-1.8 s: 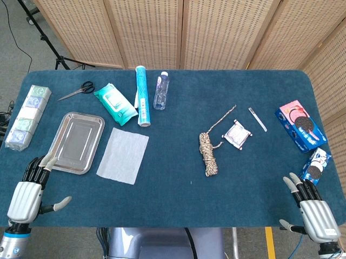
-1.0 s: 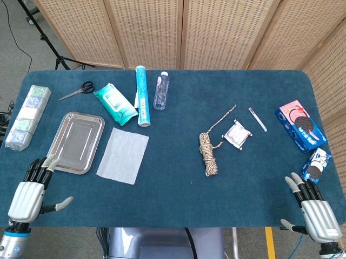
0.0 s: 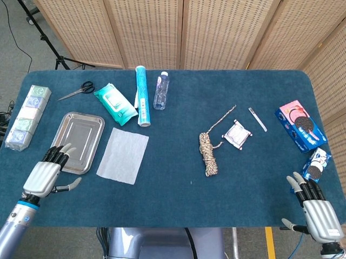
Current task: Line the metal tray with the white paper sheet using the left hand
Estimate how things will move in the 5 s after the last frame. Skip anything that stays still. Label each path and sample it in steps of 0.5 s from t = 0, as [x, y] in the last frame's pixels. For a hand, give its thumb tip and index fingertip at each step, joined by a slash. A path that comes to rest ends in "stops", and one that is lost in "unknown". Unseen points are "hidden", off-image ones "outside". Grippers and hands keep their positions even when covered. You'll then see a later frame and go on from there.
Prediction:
white paper sheet: [123, 156] [123, 156] [123, 156] [123, 156] [123, 156] [123, 156] [123, 156] [125, 156] [125, 155] [119, 151] [104, 146]
left robot hand: [81, 179]/[75, 148] [89, 174]/[86, 145] [97, 170]/[94, 150] [102, 171]/[98, 158] [98, 173]/[92, 160] [101, 173]/[95, 161] [104, 170]/[99, 162] [104, 166]/[101, 162] [102, 162]/[101, 159] [94, 156]/[93, 154] [79, 152]/[78, 148]
right robot hand: [282, 220]/[287, 177] [283, 218]/[289, 176] [284, 218]/[291, 175] [285, 217]/[293, 174] stops

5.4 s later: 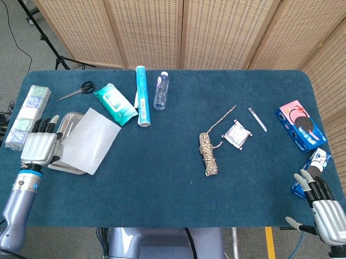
white paper sheet: [90, 142] [73, 145] [66, 147] [64, 146] [67, 143] [68, 141] [67, 142] [66, 142] [69, 144] [71, 146] [71, 146]
left robot hand: [62, 151]/[61, 147] [47, 154]/[45, 150] [40, 157]/[38, 153] [39, 156]/[37, 153] [43, 153]/[41, 149] [45, 152]/[43, 148] [44, 153]/[42, 150] [44, 153]/[42, 150] [47, 156]/[43, 147] [53, 158]/[46, 143] [67, 155]/[56, 142]

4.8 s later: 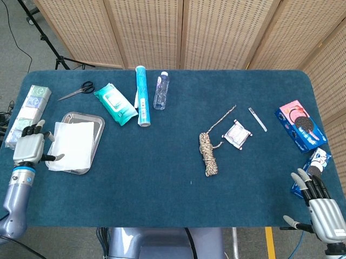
white paper sheet: [71, 146] [71, 146] [71, 146] [71, 146] [72, 146] [74, 145] [76, 144] stops
left robot hand: [64, 155]/[54, 140] [74, 155]/[62, 146] [80, 160]/[69, 154] [81, 160]/[69, 156] [83, 156]/[71, 151] [86, 151]/[74, 146] [89, 150]/[77, 145] [91, 150]/[79, 143] [91, 144]/[80, 135] [97, 152]/[87, 141] [93, 163]/[83, 153]

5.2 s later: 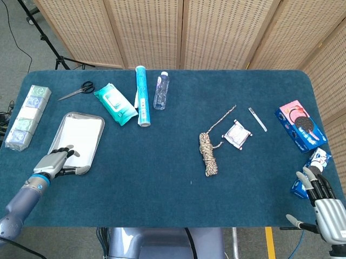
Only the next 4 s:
left robot hand: [89, 167]/[79, 156] [88, 172]/[77, 162] [88, 171]/[76, 162] [85, 170]/[71, 161] [78, 172]/[65, 162] [71, 172]/[58, 162] [74, 164]/[62, 152] [74, 157]/[66, 140] [63, 176]/[57, 153]

